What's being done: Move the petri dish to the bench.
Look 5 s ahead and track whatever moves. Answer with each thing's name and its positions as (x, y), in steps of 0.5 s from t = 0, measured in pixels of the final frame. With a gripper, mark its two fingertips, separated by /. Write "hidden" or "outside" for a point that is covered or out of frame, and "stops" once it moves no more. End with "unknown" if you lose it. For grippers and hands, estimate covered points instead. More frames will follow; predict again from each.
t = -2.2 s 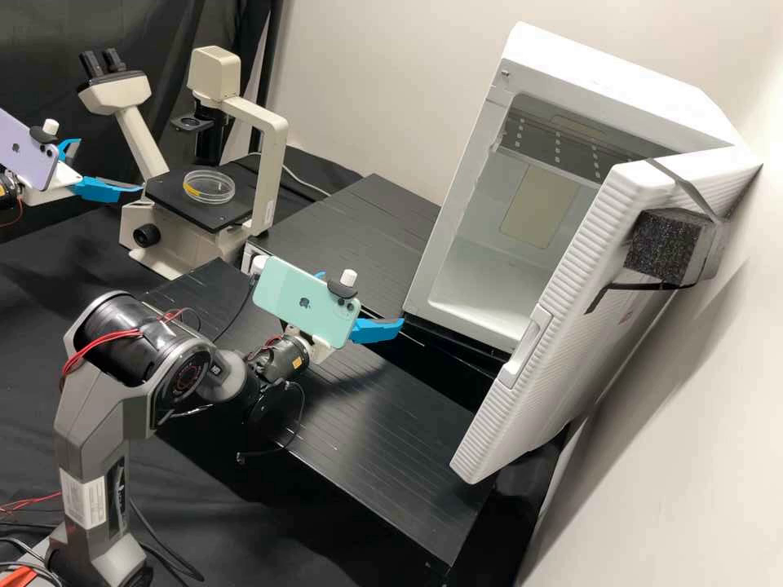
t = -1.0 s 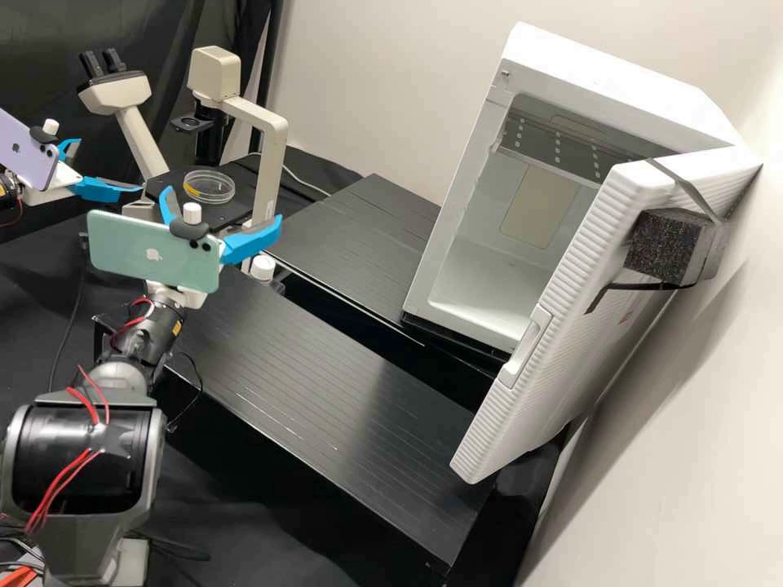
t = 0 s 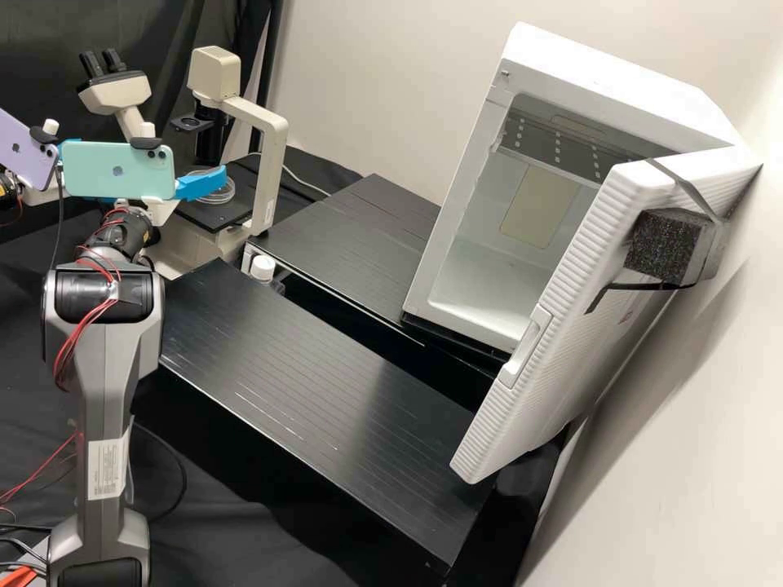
robot's right gripper: (226, 172)/(119, 160) (244, 167)/(143, 151) (235, 172)/(138, 160) (248, 185)/(154, 168) (250, 205)/(159, 175) (249, 203)/(159, 170) (252, 200)/(164, 168) (253, 199)/(165, 169) (253, 199)/(165, 170) (239, 195)/(178, 173) (239, 195)/(178, 173)

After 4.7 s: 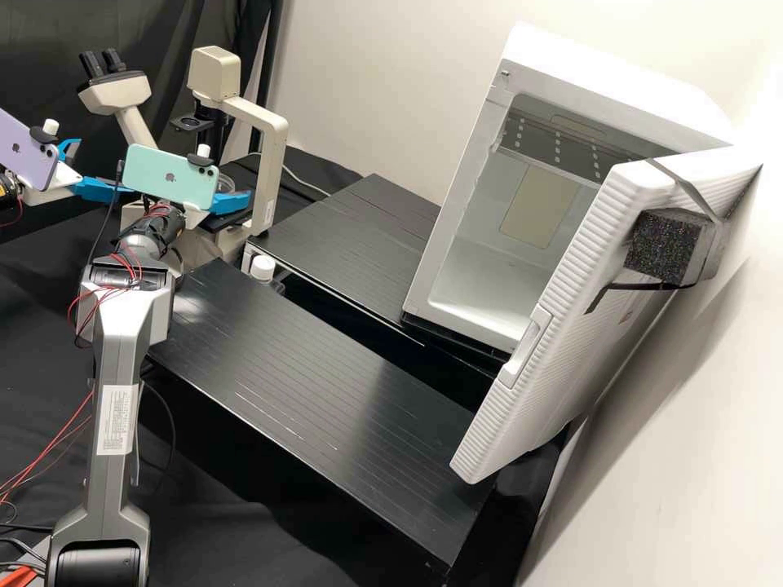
clear petri dish: (209, 186) (212, 186) (214, 187) (213, 194) (220, 204) (232, 203) (266, 282) (290, 339) (299, 357) (303, 359) (307, 361)
robot's right gripper: (239, 195)/(178, 173) (240, 195)/(180, 173) (243, 197)/(182, 175) (243, 199)/(181, 175) (251, 208)/(187, 184) (268, 209)/(197, 185) (295, 293)/(221, 260) (321, 346)/(252, 299) (334, 381)/(273, 331) (346, 400)/(259, 326) (349, 395)/(262, 319)

